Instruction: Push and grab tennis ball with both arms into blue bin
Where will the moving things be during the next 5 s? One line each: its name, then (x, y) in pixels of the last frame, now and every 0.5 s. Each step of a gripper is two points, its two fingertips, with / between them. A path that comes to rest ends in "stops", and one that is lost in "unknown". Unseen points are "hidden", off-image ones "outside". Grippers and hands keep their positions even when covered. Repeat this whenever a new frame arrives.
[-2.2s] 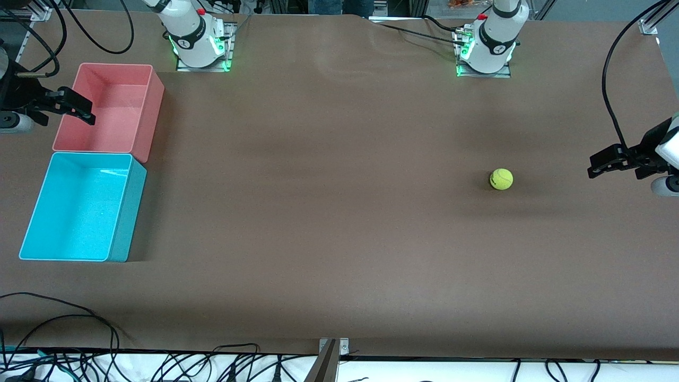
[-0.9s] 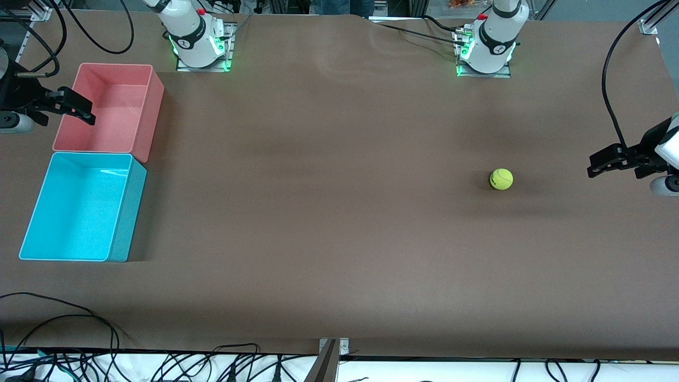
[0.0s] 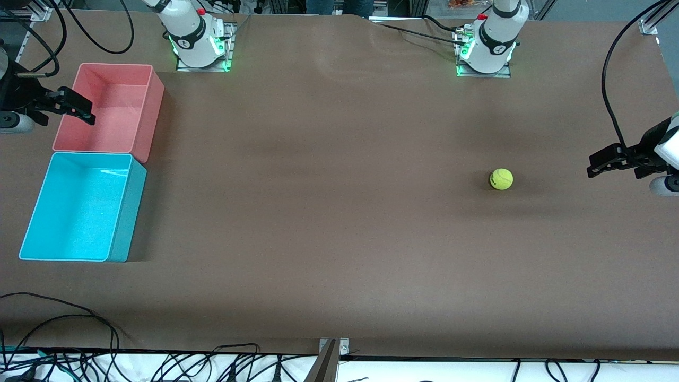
robot's left gripper: (591, 173)/(635, 174) (590, 173)/(635, 174) (590, 173)/(635, 174) (590, 173)/(635, 174) (590, 173)/(635, 174) (590, 173)/(635, 174) (589, 173)/(633, 174) (595, 172)/(612, 171) (596, 170)/(596, 169) (583, 181)/(583, 181) (561, 183)/(561, 183)

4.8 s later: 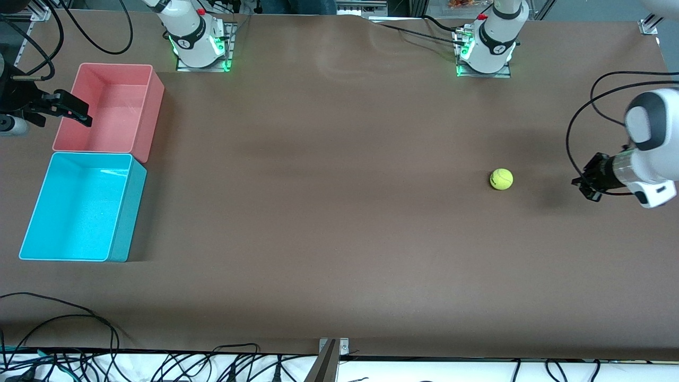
yellow tennis ball: (501, 179) (501, 179) (501, 179) (495, 181) (464, 188) (406, 203) (356, 218) (314, 227) (281, 230) (262, 229) (251, 228)
robot's left gripper: (575, 183)/(575, 183) (542, 181)/(542, 180) (537, 179)/(537, 179) (547, 176)/(547, 175) (487, 172)/(487, 172) (519, 182)/(519, 182) (551, 202)/(551, 201) (583, 199)/(584, 199) (596, 178)/(600, 178) (588, 180)/(622, 174) (594, 180)/(636, 174)
robot's right gripper: (45, 123)/(88, 123) (46, 123)/(89, 123) (46, 123)/(89, 123) (46, 123)/(88, 123) (45, 123)/(88, 123) (45, 123)/(88, 123) (46, 123)/(88, 123) (48, 123)/(91, 123) (79, 150)/(113, 149) (105, 197)/(138, 195) (168, 240)/(200, 235)

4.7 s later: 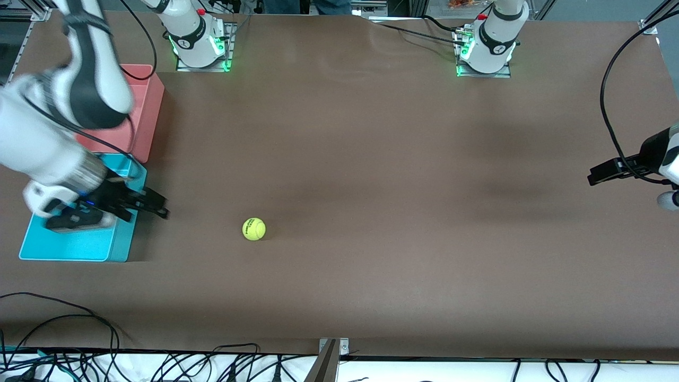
yellow tennis ball: (254, 229) (250, 226) (246, 223) (245, 223) (245, 223) (244, 223) (233, 221) (198, 200) (159, 175) (132, 172) (106, 169)
robot's right gripper: (144, 225)/(177, 221) (195, 243)/(225, 238) (208, 232)/(237, 225) (221, 228)/(249, 220) (230, 228)/(257, 219) (234, 230)/(254, 224) (227, 229)/(247, 223) (191, 208)/(213, 202) (138, 163)/(163, 157) (81, 141)/(107, 138) (83, 163)/(107, 163)

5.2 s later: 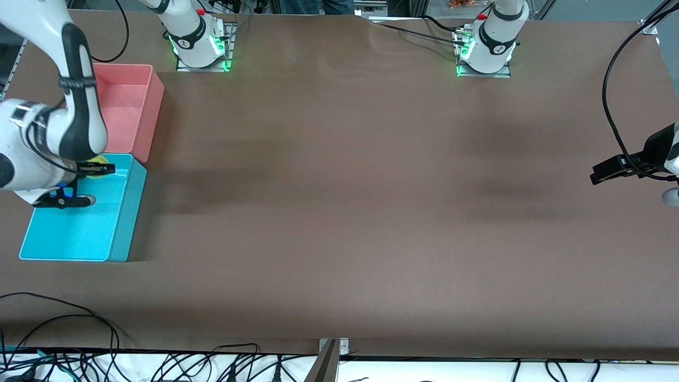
yellow tennis ball: (95, 168) (101, 177) (103, 176) stops
robot's right gripper: (85, 168)/(109, 168) (92, 178)/(113, 178) (96, 177)/(115, 177) (89, 176)/(116, 176) (63, 167)/(94, 166) (67, 163)/(104, 157) (84, 149)/(124, 144) (64, 134)/(104, 134) (54, 109)/(95, 108) (55, 115)/(96, 115) (55, 117)/(96, 117)

